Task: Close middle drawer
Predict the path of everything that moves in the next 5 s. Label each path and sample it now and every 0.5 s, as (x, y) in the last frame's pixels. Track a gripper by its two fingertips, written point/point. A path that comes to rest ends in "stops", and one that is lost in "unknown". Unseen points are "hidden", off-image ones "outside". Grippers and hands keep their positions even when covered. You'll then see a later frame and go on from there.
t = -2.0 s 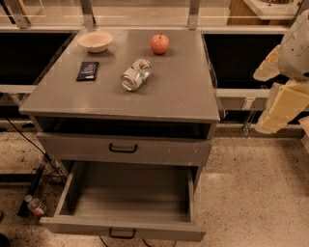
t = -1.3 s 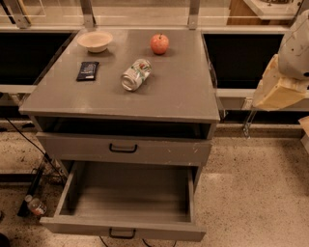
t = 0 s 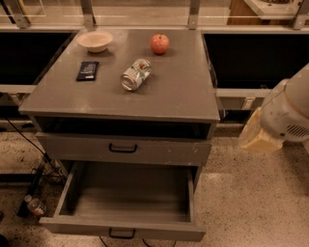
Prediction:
robot gripper: (240, 141)/(241, 145) (235, 164)/(235, 168) (235, 165)/(235, 169) (236, 188)/(237, 192) (236, 205)/(238, 209) (232, 217)/(234, 222) (219, 236)/(221, 241) (215, 243)/(217, 245) (214, 245)/(215, 245) (204, 241)/(205, 244) (204, 243)/(205, 245)

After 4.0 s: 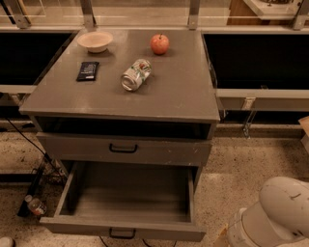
robot gripper: (214, 245)/(215, 245) (204, 241)/(205, 244) (204, 243)/(205, 245) (208, 245)/(209, 245) (208, 245)/(209, 245) (207, 245)/(208, 245) (203, 244)/(204, 245) (198, 243)/(199, 245) (194, 243)/(195, 245) (191, 243)/(192, 245) (189, 238)/(190, 241)

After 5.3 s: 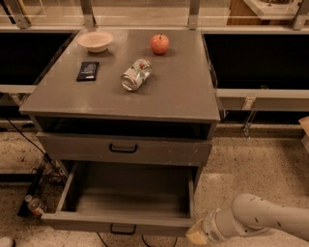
gray drawer with black handle: (127, 198) (127, 194) (127, 194) (127, 192) (129, 184) stops
robot gripper: (186, 233)/(187, 236) (187, 227)/(187, 230) (187, 227)/(187, 230) (192, 222)/(185, 235) (205, 209)/(183, 245) (202, 212)/(183, 244) (192, 221)/(184, 237) (185, 228)/(186, 231) (180, 228)/(181, 231) (177, 228)/(177, 231) (176, 223)/(176, 226)

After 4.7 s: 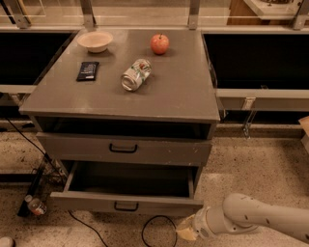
gray drawer with black handle: (129, 184) (129, 184) (129, 184) (129, 184) (129, 184) (129, 184) (129, 180) (130, 177) stops
robot gripper: (177, 228)/(177, 231) (175, 221)/(175, 224) (174, 216)/(174, 219) (173, 214)/(173, 217) (173, 214)/(173, 217) (175, 212)/(173, 217) (182, 205)/(170, 226) (188, 200)/(167, 233) (182, 204)/(167, 228) (175, 211)/(171, 219) (173, 212)/(173, 214)

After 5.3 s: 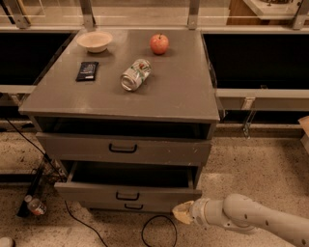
gray drawer with black handle: (130, 177) (130, 177) (130, 177) (130, 177) (130, 175) (130, 173) (130, 173) (131, 172) (132, 167) stops
robot gripper: (173, 209)/(173, 212) (174, 204)/(174, 207) (174, 203)/(174, 205) (171, 202)/(171, 204) (167, 199)/(167, 201) (166, 197)/(166, 200) (166, 197)/(166, 200) (169, 195)/(163, 204) (180, 186)/(156, 216) (180, 186)/(157, 212) (174, 190)/(160, 205)

